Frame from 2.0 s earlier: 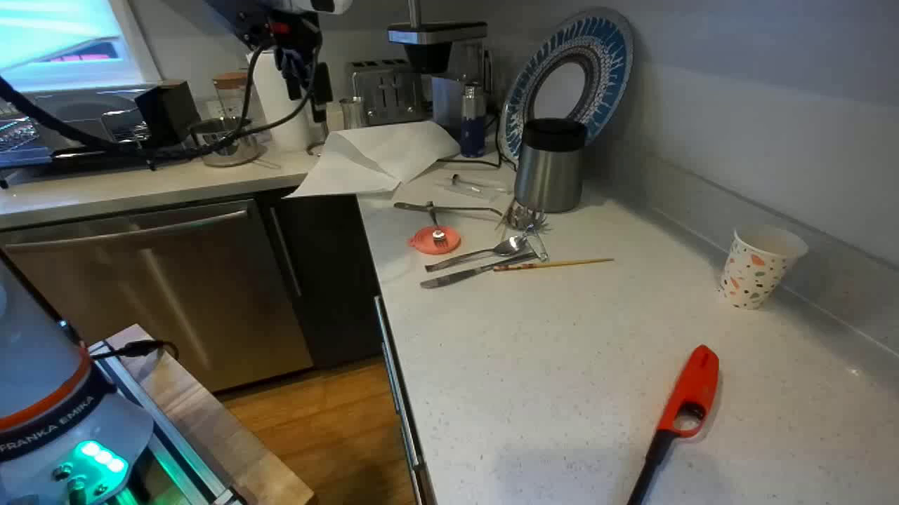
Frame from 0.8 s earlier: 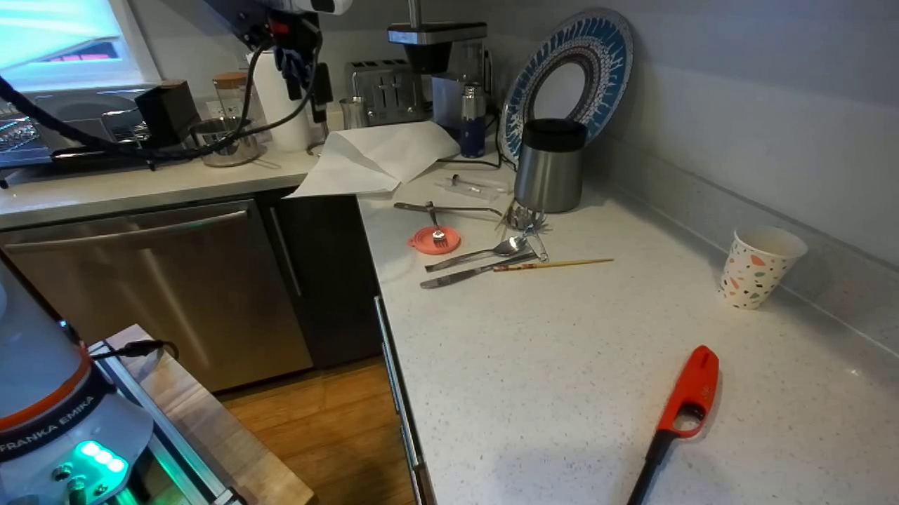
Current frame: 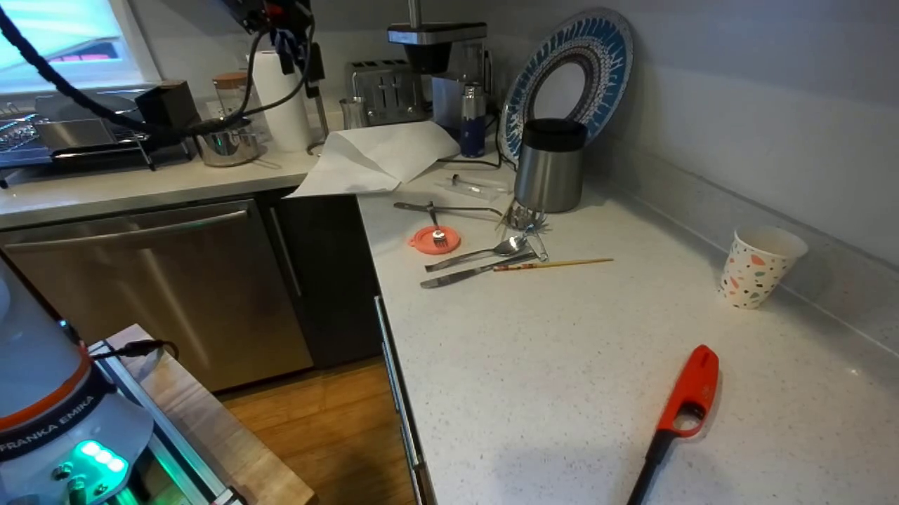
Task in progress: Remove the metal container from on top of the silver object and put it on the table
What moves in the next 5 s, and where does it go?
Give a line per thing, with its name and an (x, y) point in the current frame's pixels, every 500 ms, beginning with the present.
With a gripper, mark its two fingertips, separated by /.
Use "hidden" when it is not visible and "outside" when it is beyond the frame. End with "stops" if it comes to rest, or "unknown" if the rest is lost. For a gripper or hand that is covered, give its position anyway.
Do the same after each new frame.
gripper: (314, 97)/(291, 75) (345, 54)/(319, 38) (378, 41)/(351, 29) (377, 36)/(350, 24) (388, 12)/(359, 4) (402, 6)/outside (408, 6)/(380, 0) (409, 4)/outside outside (424, 3)/(395, 0) (429, 7)/(412, 7)

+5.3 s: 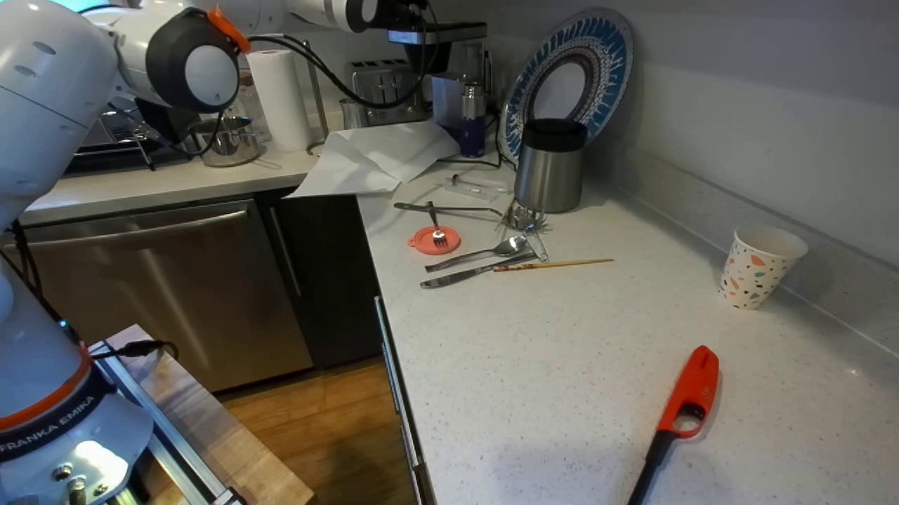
small cylindrical metal container: (414, 10) (412, 3) hidden (395, 1) (396, 33) (399, 60) (402, 73) (406, 85) (428, 117) (451, 153) (459, 169)
gripper: (424, 4)/(413, 4) outside outside outside (413, 20)/(402, 18) (413, 82)/(404, 78) (415, 88)/(405, 84) (415, 88)/(406, 84) (440, 117)/(431, 113) (466, 155)/(458, 150) (469, 167)/(463, 162)

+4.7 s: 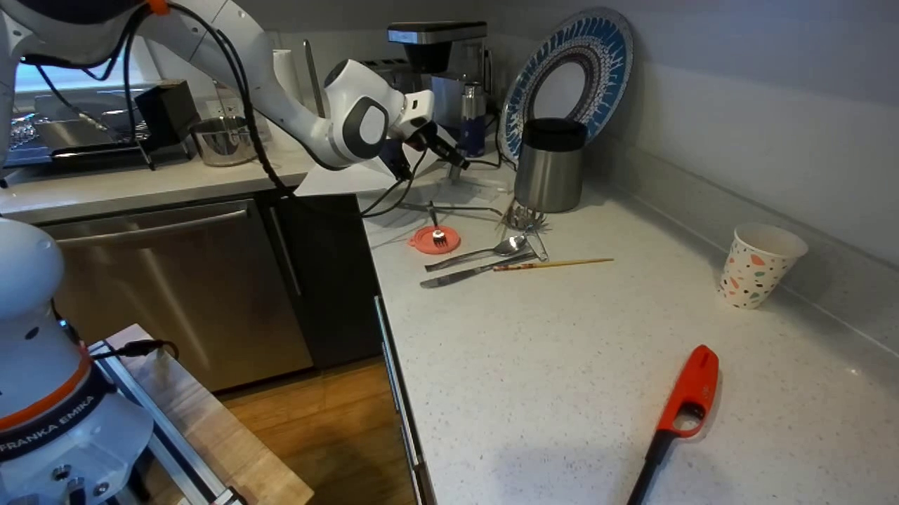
small cylindrical metal container: (457, 166) (461, 171) (466, 167) (474, 165) (476, 176) (477, 186) (473, 190) stops
gripper: (466, 165)/(460, 160) (471, 171)/(466, 165) (475, 166)/(471, 160) (484, 167)/(481, 160) (489, 171)/(488, 166) (486, 190)/(487, 186) (483, 194)/(483, 189) (481, 194)/(482, 186) (477, 191)/(477, 180) (468, 182)/(465, 175) (452, 178)/(444, 173)

